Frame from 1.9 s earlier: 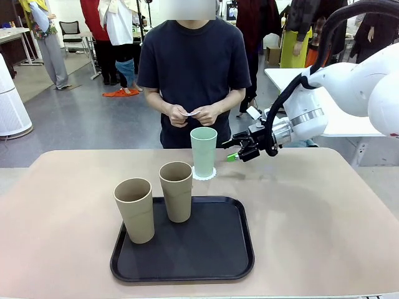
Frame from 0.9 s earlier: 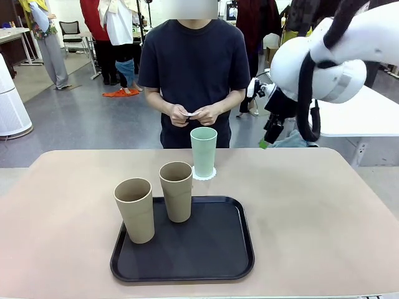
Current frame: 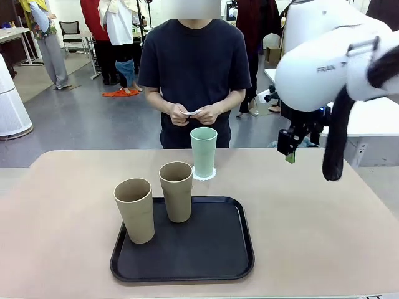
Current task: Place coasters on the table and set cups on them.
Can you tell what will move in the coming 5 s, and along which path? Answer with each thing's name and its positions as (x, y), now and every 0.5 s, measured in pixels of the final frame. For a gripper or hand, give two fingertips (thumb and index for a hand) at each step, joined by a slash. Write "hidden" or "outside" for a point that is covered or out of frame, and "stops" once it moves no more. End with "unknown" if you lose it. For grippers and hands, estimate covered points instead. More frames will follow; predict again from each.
white scalloped coaster: (191, 113) (191, 113) (191, 113) (191, 113) (191, 113) (191, 112) (191, 112) (189, 112) (190, 112) (172, 123) (125, 147)
hand on the left: (188, 113)/(188, 116) (188, 113)/(188, 116) (187, 113)/(188, 117) (187, 113)/(188, 117) (187, 113)/(188, 117) (187, 113)/(188, 116) (186, 112)/(187, 116) (183, 112)/(187, 116) (182, 111)/(186, 116) (165, 121)/(167, 125) (121, 145)/(117, 144)
robot's right gripper: (315, 145)/(291, 161) (322, 154)/(298, 170) (320, 153)/(295, 168) (320, 153)/(295, 168) (320, 153)/(295, 168) (341, 145)/(319, 143) outside outside outside stops

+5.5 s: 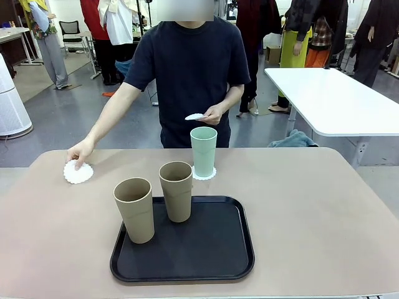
white scalloped coaster: (196, 116) (192, 117) (180, 119) (175, 120) (176, 120) (186, 119) (192, 118) stops
hand on the left: (77, 169)/(67, 163) (79, 167)/(63, 164) (139, 133)/(136, 135) (170, 120)/(173, 124) (170, 120)/(173, 124) (180, 118)/(185, 123) (185, 118)/(189, 122) stops
hand on the right: (204, 115)/(196, 120) (200, 116)/(194, 120) (187, 118)/(181, 122) (181, 119)/(175, 124) (180, 120)/(176, 124) (191, 119)/(187, 123) (195, 117)/(193, 122) stops
robot's left gripper: outside outside outside outside outside outside (10, 166)/outside (10, 173)/(5, 152) (16, 161)/(43, 149) (8, 147)/(43, 135) (9, 151)/(45, 138)

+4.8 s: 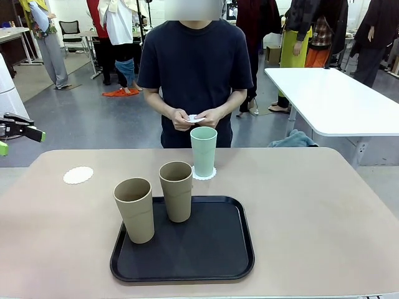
robot's left gripper: (8, 151)/(43, 138) (14, 154)/(47, 143) (61, 182)/(80, 165) (76, 197)/(95, 176) (86, 210)/(103, 190) (94, 215)/(109, 195) (93, 215)/(109, 195) (95, 217)/(113, 196) (104, 220)/(122, 198) (115, 222)/(132, 200) (118, 227)/(135, 205)

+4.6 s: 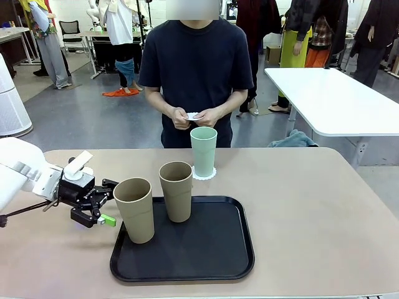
tan plastic cup: (135, 210) (135, 210) (135, 210) (135, 210) (135, 210) (135, 210) (135, 210) (127, 193) (114, 164) (101, 135) (98, 118)
robot's left gripper: (116, 223)/(133, 201) (119, 228)/(136, 205) (122, 230)/(139, 208) (125, 231)/(142, 209) (127, 232)/(144, 210) (129, 233)/(146, 211) (133, 237)/(152, 214) (144, 232)/(152, 223) (136, 232)/(152, 212) (112, 165)/(125, 147) (108, 144)/(120, 129)

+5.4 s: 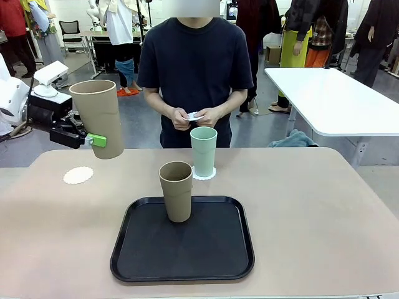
tan plastic cup: (98, 118) (77, 105) (49, 84) (44, 82) (44, 82) (46, 101) (51, 136) (62, 144) (68, 149) (69, 153) (69, 154)
robot's left gripper: (108, 143)/(120, 129) (89, 127)/(98, 116) (63, 102)/(66, 92) (59, 100)/(61, 90) (59, 100)/(61, 90) (59, 120)/(63, 111) (60, 153)/(67, 142) (72, 162)/(78, 151) (77, 165)/(82, 155) (78, 169)/(83, 158) (79, 169)/(84, 158)

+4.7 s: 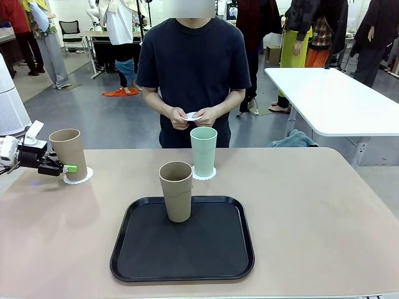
robot's left gripper: (78, 170)/(83, 159) (79, 170)/(84, 158) (78, 171)/(83, 160) (78, 171)/(83, 160) (77, 172)/(83, 159) (76, 173)/(83, 160) (75, 173)/(82, 160) (74, 175)/(81, 162) (70, 179)/(78, 166) (60, 177)/(68, 163) (26, 159)/(35, 144)

